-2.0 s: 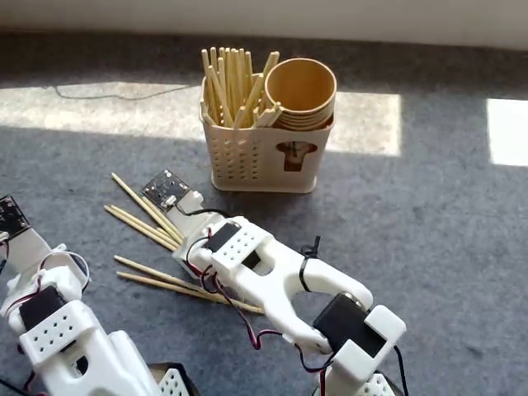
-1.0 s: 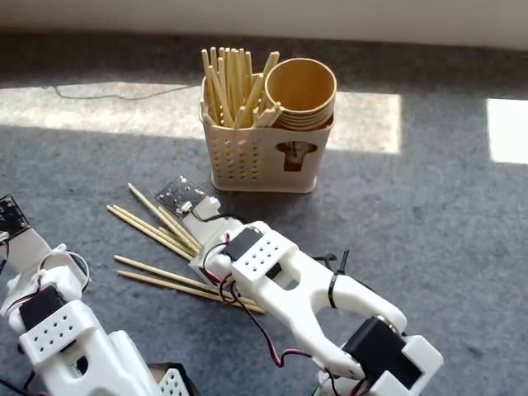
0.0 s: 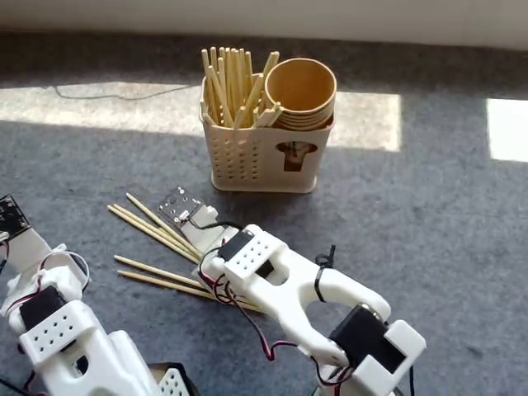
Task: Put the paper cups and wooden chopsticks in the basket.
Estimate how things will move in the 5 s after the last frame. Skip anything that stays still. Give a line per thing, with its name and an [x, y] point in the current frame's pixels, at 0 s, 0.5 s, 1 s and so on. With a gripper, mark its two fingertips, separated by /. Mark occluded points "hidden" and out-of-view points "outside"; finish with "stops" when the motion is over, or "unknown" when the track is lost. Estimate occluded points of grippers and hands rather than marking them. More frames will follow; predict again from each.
wooden chopstick: [212, 267] [218, 276] [219, 278] [221, 279] [221, 279] [221, 279] [222, 280] [224, 276] [215, 248] [214, 191] [238, 100]
wooden chopstick: [173, 243] [177, 235] [174, 236] [172, 236] [172, 237] [171, 237] [172, 239] [177, 238] [181, 232] stops
wooden chopstick: [182, 237] [182, 233] [181, 236] [175, 230] [171, 226] [177, 237] [177, 236] [187, 231] [200, 228] [208, 229] [208, 233]
wooden chopstick: [208, 257] [208, 257] [208, 258] [207, 259] [205, 259] [218, 250] [238, 233] stops
wooden chopstick: [167, 244] [172, 233] [170, 240] [166, 243] [163, 244] [161, 250] [159, 254] stops
right gripper: [221, 282]/[234, 269] [222, 279]/[229, 273] [219, 276]/[225, 271] [215, 272]/[222, 267] [213, 270]/[223, 262] [214, 274]/[230, 260] [215, 278]/[231, 263] [217, 270]/[223, 265] [223, 260]/[229, 255] [225, 219]/[232, 215] [236, 123]/[247, 121]

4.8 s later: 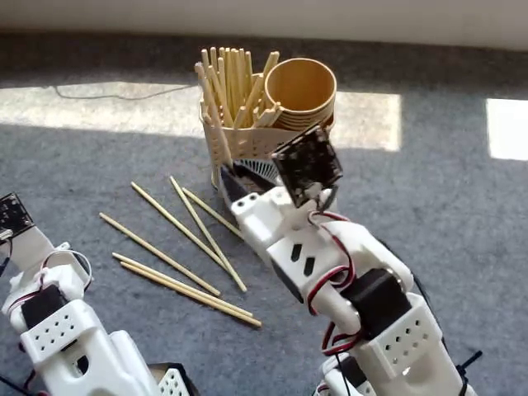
wooden chopstick: [219, 132] [267, 51] [264, 33] [260, 40] [259, 48] [246, 75] [229, 111] stops
right gripper: [224, 166]/[233, 163] [256, 59]/[269, 59] [256, 32]/[269, 33] [252, 39]/[264, 39] [251, 46]/[263, 46] [251, 54]/[268, 51] [247, 77]/[269, 70] [236, 122]/[257, 114] [229, 172]/[251, 162] [222, 222]/[244, 211] [219, 254]/[240, 243]

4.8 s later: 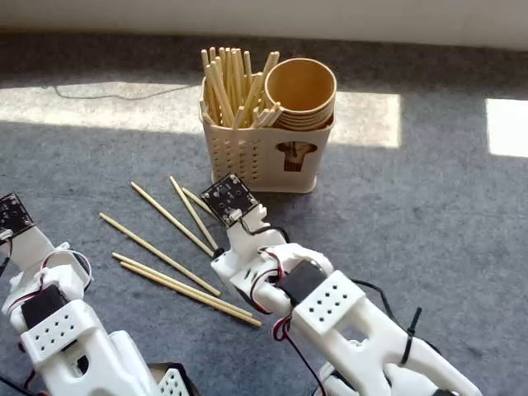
wooden chopstick: [183, 229] [184, 229] [185, 229] [184, 216] [187, 209] [194, 213] [183, 183] [217, 149] [245, 130] [328, 147] [335, 87]
wooden chopstick: [208, 233] [207, 234] [207, 235] [201, 227] [202, 225] [211, 232] [205, 205] [237, 179] [260, 169] [330, 169] [339, 116]
left gripper: [50, 284]/[58, 280] [50, 284]/[58, 280] [50, 284]/[58, 280] [50, 284]/[58, 280] [50, 284]/[58, 280] [50, 284]/[58, 280] [68, 261]/[76, 258] [101, 250]/[109, 249] [120, 268]/[129, 268] [124, 284]/[132, 284] [125, 289]/[134, 289]
right gripper: [218, 252]/[240, 240] [220, 259]/[239, 246] [223, 266]/[238, 252] [224, 263]/[233, 256] [225, 263]/[233, 258] [227, 267]/[235, 262] [219, 240]/[229, 235] [243, 215]/[252, 210] [256, 193]/[268, 191] [291, 199]/[312, 198] [298, 162]/[316, 160]

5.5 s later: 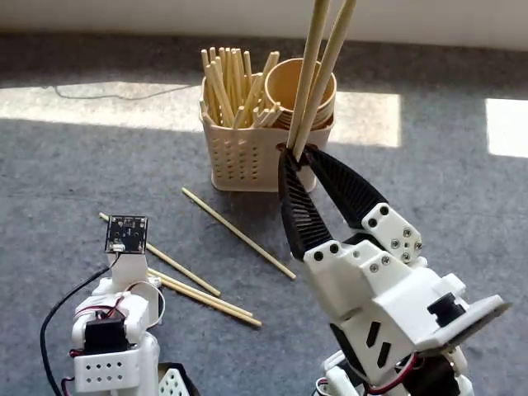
wooden chopstick: [307, 73] [281, 52] [262, 41] [243, 46] [231, 54] [227, 49] [226, 62] [223, 102] [222, 118] stops
wooden chopstick: [319, 91] [291, 75] [268, 58] [246, 57] [233, 64] [229, 59] [228, 71] [226, 103] [225, 116] stops
right gripper: [285, 150]/[306, 148] [271, 128]/[288, 127] [256, 79]/[271, 78] [239, 60]/[252, 59] [227, 61]/[238, 60] [222, 54]/[233, 54] [223, 65]/[235, 63] [225, 67]/[243, 58] [219, 69]/[233, 60] [224, 96]/[234, 91] [226, 166]/[234, 161]

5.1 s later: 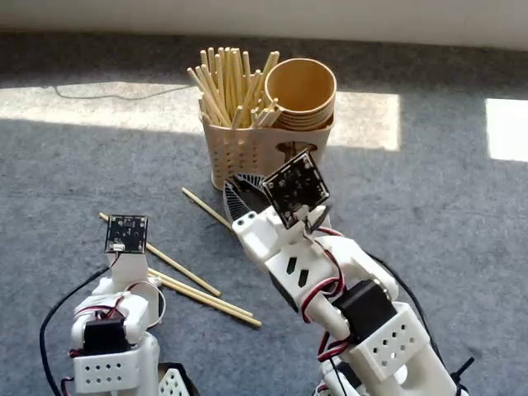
wooden chopstick: [238, 233] [238, 233] [238, 233] [238, 233] [238, 233] [238, 233] [238, 233] [238, 233] [240, 236] [243, 224] [242, 183]
left gripper: [125, 289]/[134, 289] [113, 280]/[122, 280] [121, 290]/[130, 290] stops
right gripper: [226, 181]/[233, 176] [234, 217]/[241, 211] [243, 238]/[253, 230] [253, 252]/[269, 240] [257, 259]/[275, 246] [250, 255]/[268, 240] [242, 246]/[258, 231] [234, 240]/[251, 225] [239, 238]/[246, 233] [240, 226]/[247, 221] [239, 185]/[247, 180]

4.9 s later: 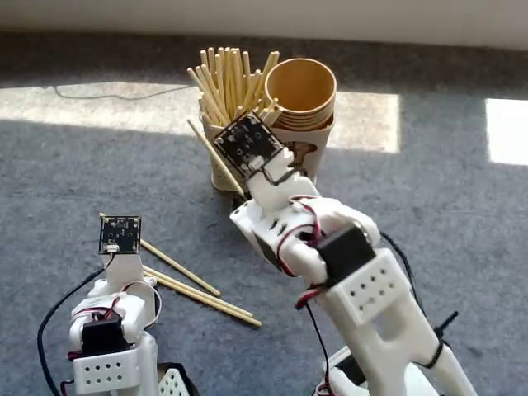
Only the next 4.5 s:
wooden chopstick: [243, 194] [242, 139] [241, 84] [246, 47] [246, 111] [237, 116] stops
right gripper: [239, 196]/[247, 191] [237, 139]/[247, 135] [235, 81]/[247, 78] [236, 37]/[251, 33] [230, 67]/[255, 51] [239, 101]/[265, 84] [253, 163]/[259, 160] [271, 196]/[276, 194] [294, 219]/[298, 217] [302, 243]/[307, 241]

